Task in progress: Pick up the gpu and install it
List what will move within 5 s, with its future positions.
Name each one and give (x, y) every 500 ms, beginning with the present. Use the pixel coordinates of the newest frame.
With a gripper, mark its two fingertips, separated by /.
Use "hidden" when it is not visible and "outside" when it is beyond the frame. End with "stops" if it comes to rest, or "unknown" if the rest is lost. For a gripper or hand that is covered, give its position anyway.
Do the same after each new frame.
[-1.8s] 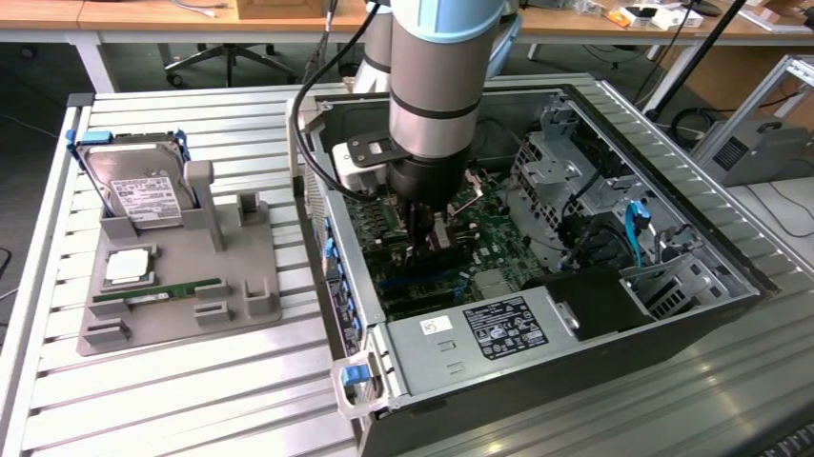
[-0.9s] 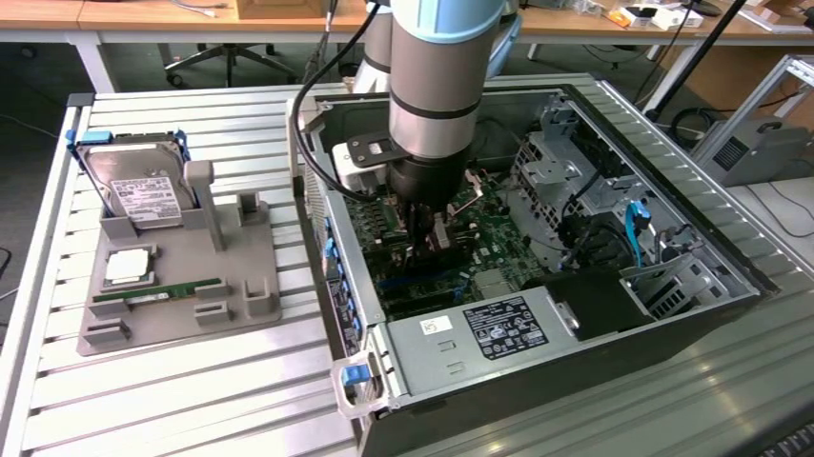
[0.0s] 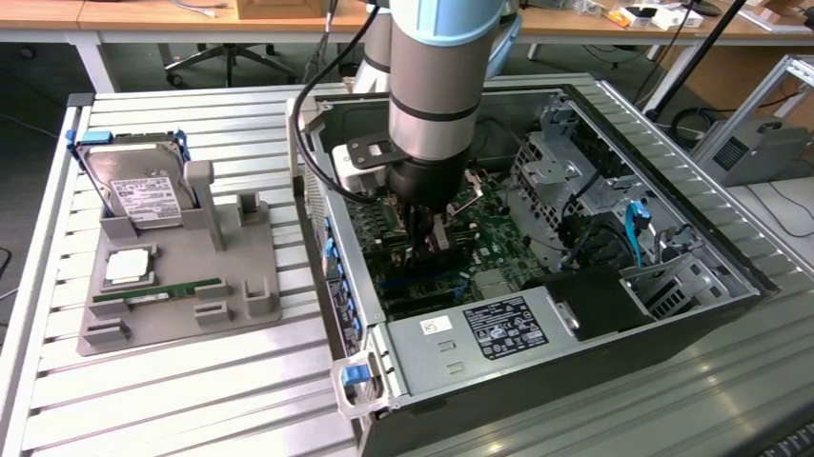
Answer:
gripper: (413, 248)/(418, 259) (413, 249)/(417, 260) (413, 249)/(418, 260) (411, 244)/(419, 264) (412, 241)/(420, 261) (414, 230)/(423, 250) (417, 230)/(420, 237) (431, 229)/(431, 229) (448, 225)/(448, 225) (466, 220)/(466, 221) (471, 219)/(472, 219)

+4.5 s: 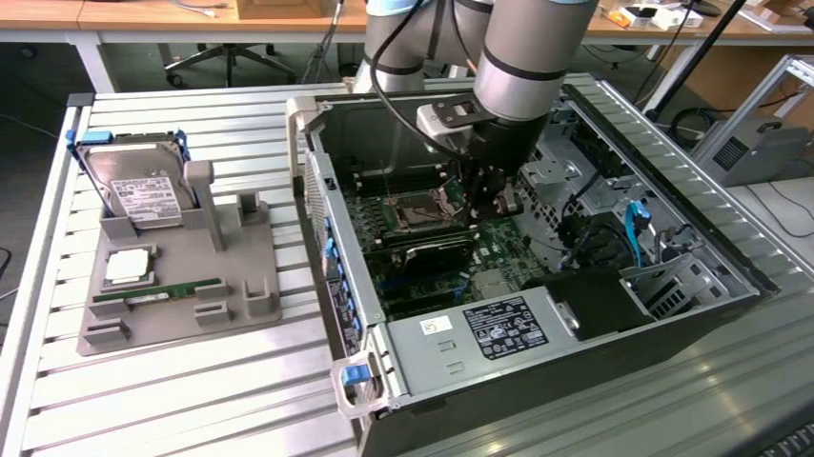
gripper: (466, 220)/(466, 221) (471, 219)/(472, 219) (471, 219)/(472, 219) (454, 223)/(455, 223) (452, 227)/(452, 228) (432, 240)/(432, 240) (412, 244)/(412, 245) stops

